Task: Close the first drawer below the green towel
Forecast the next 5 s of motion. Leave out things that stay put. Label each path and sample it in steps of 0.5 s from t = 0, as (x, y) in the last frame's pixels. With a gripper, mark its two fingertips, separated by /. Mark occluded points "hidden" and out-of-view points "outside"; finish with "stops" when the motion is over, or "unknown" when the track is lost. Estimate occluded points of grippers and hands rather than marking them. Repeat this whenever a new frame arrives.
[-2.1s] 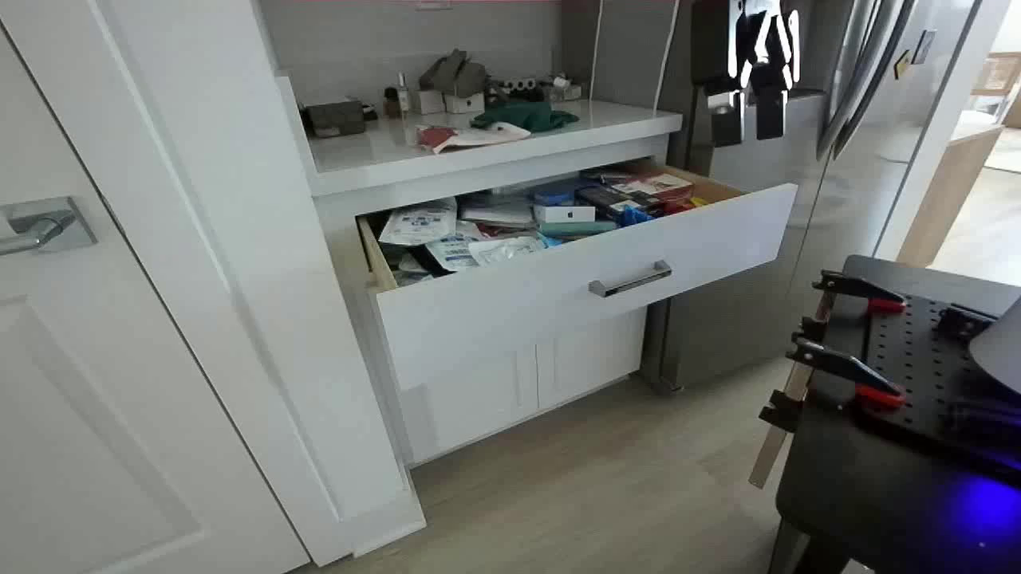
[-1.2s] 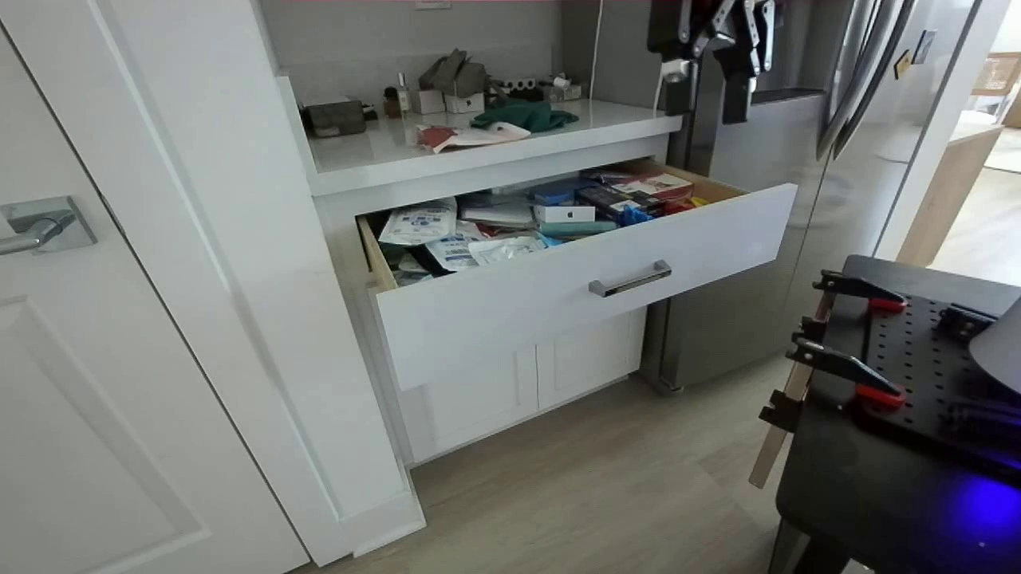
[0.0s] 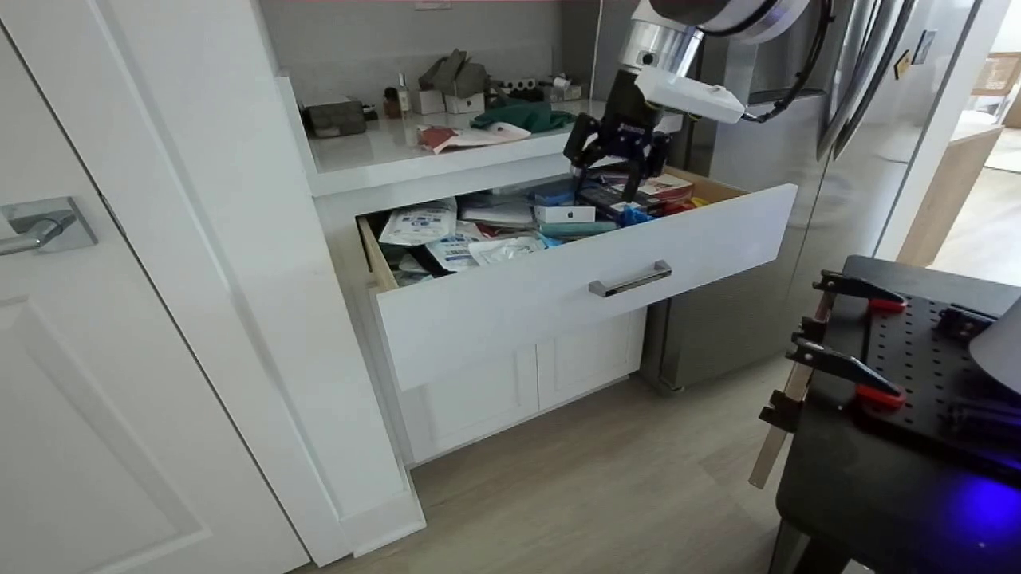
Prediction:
white drawer with metal handle: (571, 265) (571, 265) (571, 265) (571, 265) (571, 265) (569, 264) (563, 259) (553, 251) (541, 239) (533, 232) (526, 225)
gripper: (623, 198)/(575, 191) (660, 208)/(617, 215) (688, 213)/(646, 227) (700, 224)/(662, 237) (670, 234)/(655, 236) (646, 238)/(645, 238) (624, 238)/(623, 238) (592, 226)/(591, 226) (567, 211)/(566, 211) (548, 198)/(547, 198) (529, 176)/(529, 176)

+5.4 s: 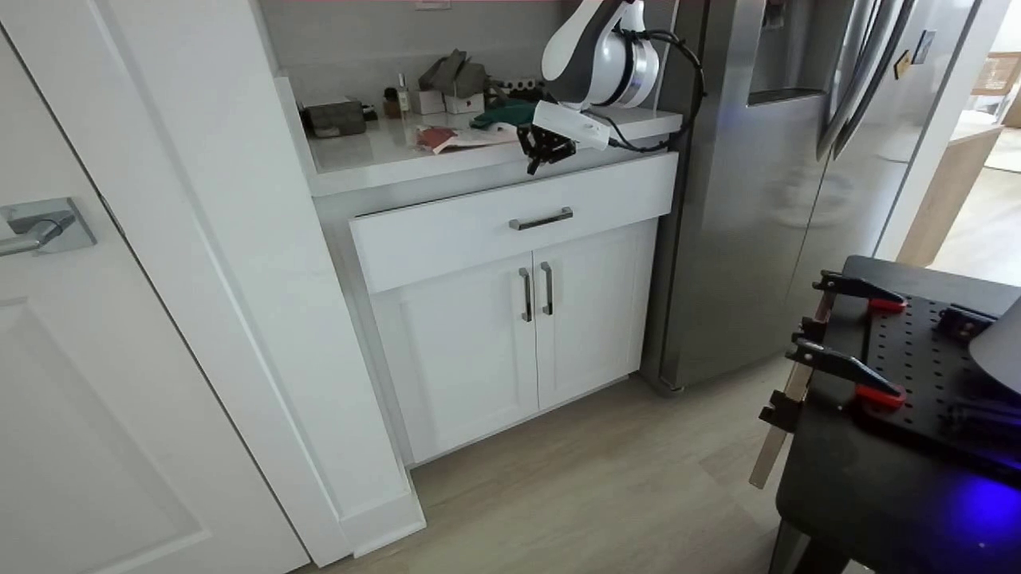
gripper: (532, 170)/(531, 170) (553, 178)/(552, 178) (552, 186)/(551, 186) (539, 192)/(538, 192) (532, 192)/(531, 192) (526, 193)/(526, 193) (524, 193)/(523, 193) (529, 190)/(528, 190) (571, 180)/(552, 177) (616, 173)/(573, 174) (632, 144)/(583, 149)

